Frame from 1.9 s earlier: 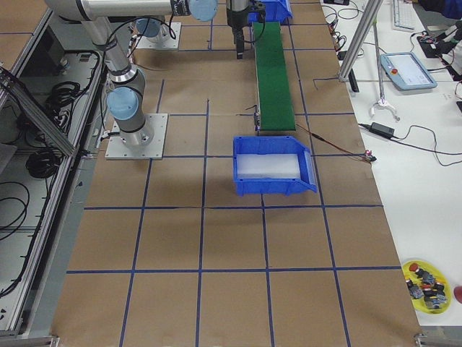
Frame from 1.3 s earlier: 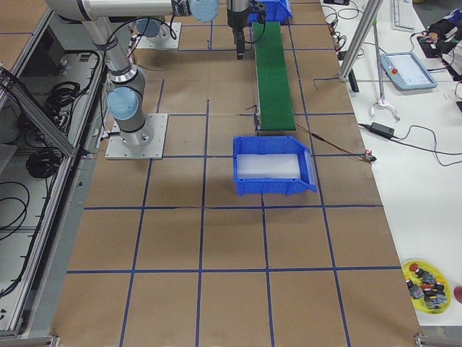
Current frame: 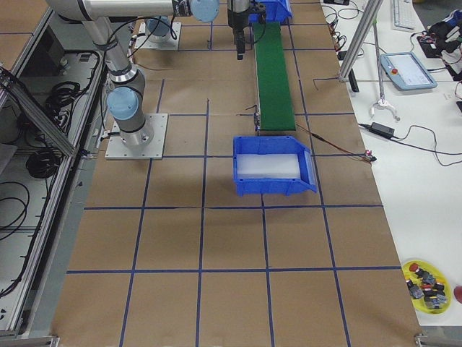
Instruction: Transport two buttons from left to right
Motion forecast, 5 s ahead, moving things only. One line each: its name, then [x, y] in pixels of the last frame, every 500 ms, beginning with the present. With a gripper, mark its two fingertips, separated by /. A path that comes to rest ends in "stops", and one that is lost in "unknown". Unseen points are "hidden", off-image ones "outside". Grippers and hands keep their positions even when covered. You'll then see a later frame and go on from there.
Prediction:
robot's left gripper: outside outside outside outside [250, 3]/[250, 11] [249, 7]/[249, 14] [250, 8]/[251, 12] outside/[254, 1] outside outside outside

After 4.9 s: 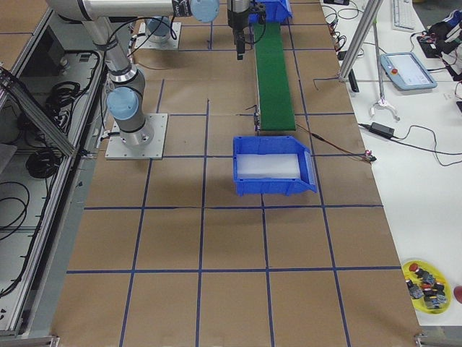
yellow-capped push button: hidden hidden [268, 27] [268, 30] [268, 33] [268, 36] [269, 39] [269, 42] [269, 45] [270, 47] [270, 50]
robot's left gripper: outside [267, 12]/[267, 15] [266, 27]/[266, 31] [267, 25]/[268, 31] [271, 7]/[272, 15] outside outside outside outside outside/[270, 6] [268, 6]/[268, 13]

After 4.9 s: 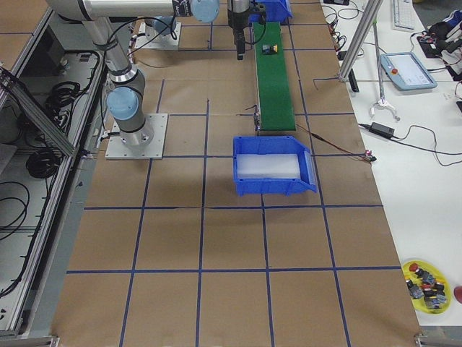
yellow-capped push button: [270, 49] [270, 51] [270, 54] [271, 56] [271, 60] [272, 64] [272, 67] [272, 70] [273, 73] [273, 76] [274, 79]
robot's left gripper: [269, 5]/[269, 12] [268, 7]/[268, 13] [268, 9]/[268, 12] [270, 1]/[270, 4] outside outside outside [266, 13]/[267, 16] [267, 24]/[267, 28] [268, 20]/[270, 26] [267, 8]/[269, 16]

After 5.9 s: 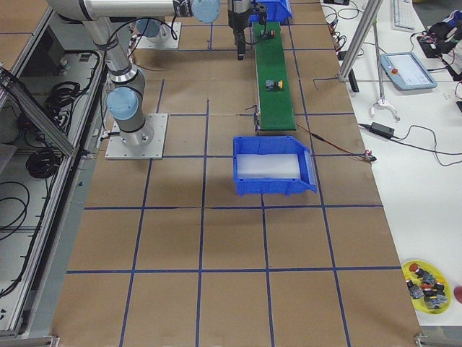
yellow-capped push button: [274, 85] [275, 88] [275, 92] [275, 95] [276, 99] [278, 100] [281, 100] [284, 100] [276, 120] [267, 144] [257, 167]
red-capped push button: [268, 34] hidden hidden hidden hidden hidden hidden hidden hidden hidden [271, 60]
robot's right gripper: [238, 47]/[241, 60] [253, 56]/[256, 70] [270, 68]/[273, 81] [274, 82]/[277, 95] [275, 92]/[278, 105] [275, 100]/[276, 108] [281, 99]/[282, 105] [282, 111]/[283, 119] [269, 138]/[272, 147] [259, 155]/[262, 163] [253, 165]/[255, 174]

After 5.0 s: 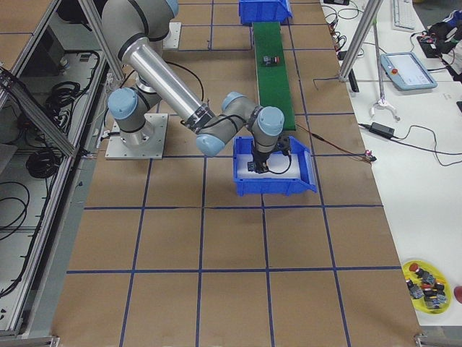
red-capped push button: [271, 60] [271, 63] [272, 67] [272, 70] [273, 73] [273, 76] [274, 80] [274, 83] [274, 86] [274, 89] [275, 92]
robot's right gripper: [253, 165]/[255, 174] [249, 164]/[252, 175] [254, 157]/[258, 176] [269, 143]/[274, 162] [283, 101]/[286, 119] [280, 63]/[278, 79] [272, 55]/[270, 70] [271, 59]/[270, 73] [274, 69]/[272, 84] [276, 79]/[274, 94] [275, 84]/[274, 99]

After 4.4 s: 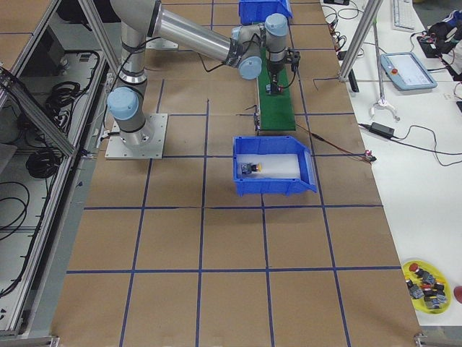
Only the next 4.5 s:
red-capped push button: [274, 89] [275, 92] [275, 95] [277, 97] [285, 104] [288, 122] [288, 143] [287, 157] [284, 162] [282, 166]
robot's right gripper: [276, 78]/[274, 93] [276, 83]/[274, 98] [274, 89]/[272, 103] [276, 96]/[276, 103] [283, 96]/[284, 103] [282, 131]/[284, 139] [285, 152]/[287, 161] [284, 160]/[285, 168] [280, 164]/[282, 172] [278, 164]/[279, 172]

